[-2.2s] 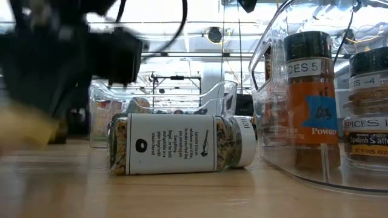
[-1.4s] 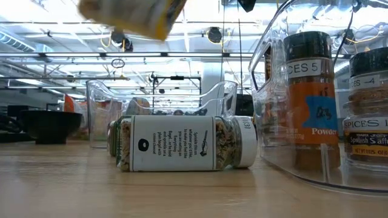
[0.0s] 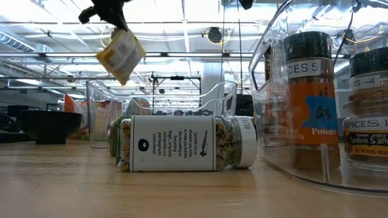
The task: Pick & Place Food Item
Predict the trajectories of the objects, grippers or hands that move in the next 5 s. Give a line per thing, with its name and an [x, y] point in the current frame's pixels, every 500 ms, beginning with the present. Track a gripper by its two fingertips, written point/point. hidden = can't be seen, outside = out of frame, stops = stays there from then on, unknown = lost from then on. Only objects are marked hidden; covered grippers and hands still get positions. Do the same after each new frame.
yellow snack bag: [121, 56] [132, 87] [135, 109] [135, 116] stops
robot's left gripper: [128, 31]/[128, 31] [137, 65]/[137, 65] [138, 89]/[138, 89] [137, 100]/[138, 100] [137, 101]/[143, 99] [138, 81]/[148, 73] [144, 30]/[148, 15] outside outside outside outside
robot's right gripper: outside outside outside outside/[210, 4] outside/[210, 5] outside/[210, 5] outside/[210, 4] outside/[210, 3] outside outside outside

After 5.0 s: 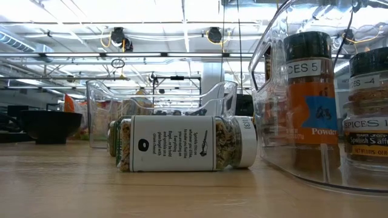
green spice jar: [159, 139] [159, 139] [159, 139] [159, 139] [159, 139] [159, 139] [158, 139] [142, 125] [139, 21] hidden hidden
robot's left gripper: outside outside [127, 3]/outside [134, 67]/[90, 46] [159, 97]/[130, 88] [152, 123]/[121, 118] [151, 129]/[125, 128] [130, 130]/[107, 128] [147, 9]/outside outside outside

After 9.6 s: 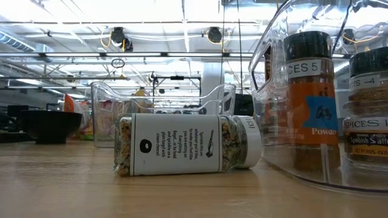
robot's left gripper: outside outside outside outside outside outside outside outside outside [177, 78]/[182, 35] [168, 114]/[170, 89]
robot's right gripper: outside outside outside outside outside outside outside outside outside outside outside/[253, 4]

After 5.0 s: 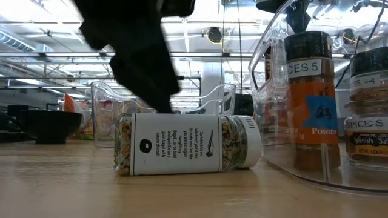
white-capped bagel seasoning jar: [187, 145] [185, 144] [188, 139] [164, 70] [173, 20] [204, 0] [209, 0] hidden hidden hidden hidden
robot's left gripper: [168, 114]/[170, 89] [158, 145]/[157, 138] [145, 163]/[150, 158] [111, 110]/[111, 97] [145, 26]/outside [189, 2]/outside outside outside outside outside outside
robot's right gripper: outside/[253, 4] outside/[253, 3] outside/[253, 3] outside outside outside outside outside outside outside outside

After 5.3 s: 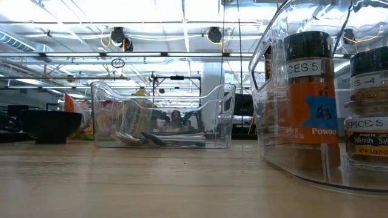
robot's right gripper: outside outside outside outside outside outside outside outside outside outside [297, 9]/[297, 9]

